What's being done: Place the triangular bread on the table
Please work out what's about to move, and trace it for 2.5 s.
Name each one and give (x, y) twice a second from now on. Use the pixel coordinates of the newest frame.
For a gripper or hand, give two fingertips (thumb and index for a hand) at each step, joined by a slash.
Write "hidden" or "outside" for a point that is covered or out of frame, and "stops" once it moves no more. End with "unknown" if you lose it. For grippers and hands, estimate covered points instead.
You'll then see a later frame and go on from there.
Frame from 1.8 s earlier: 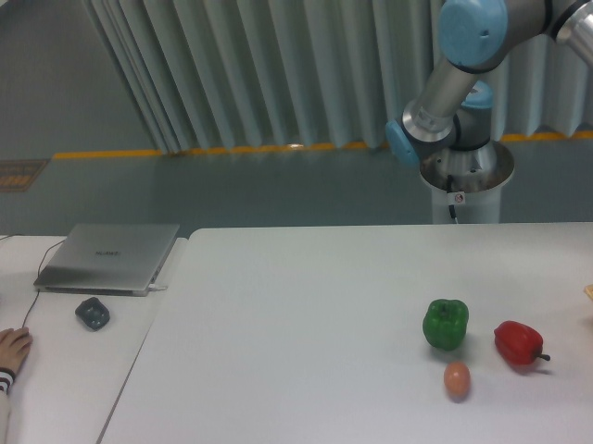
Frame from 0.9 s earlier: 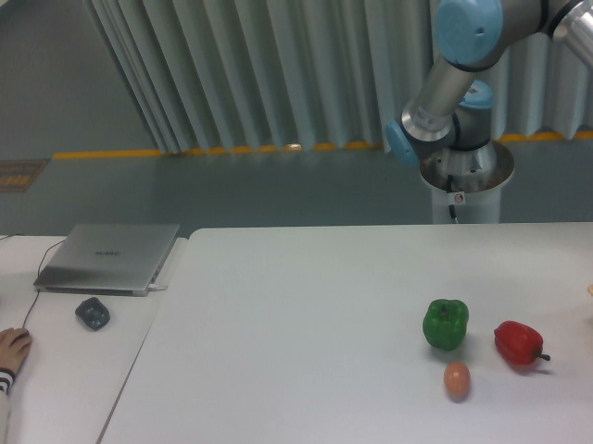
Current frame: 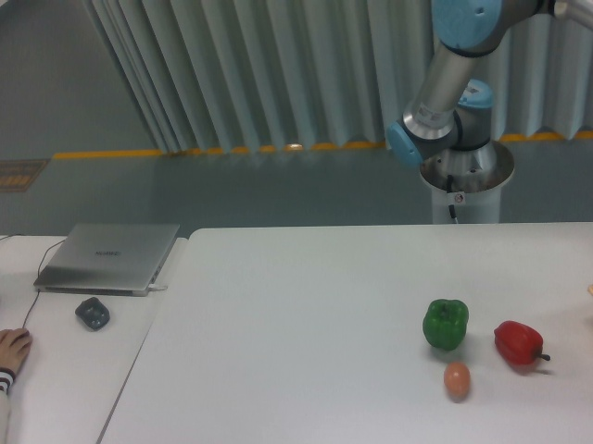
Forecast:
triangular bread: hidden (584, 325) (549, 365) (537, 381) (526, 390) (525, 391)
wired computer mouse: (15, 340) (5, 346) hidden (9, 381) stops
human hand: (0, 336)/(12, 329) (0, 346)/(5, 335) outside (0, 380)/(9, 370) stops
gripper: outside outside (571, 359)/(571, 359) (556, 374)/(556, 374) (580, 393)/(539, 356) (591, 393)/(548, 357)

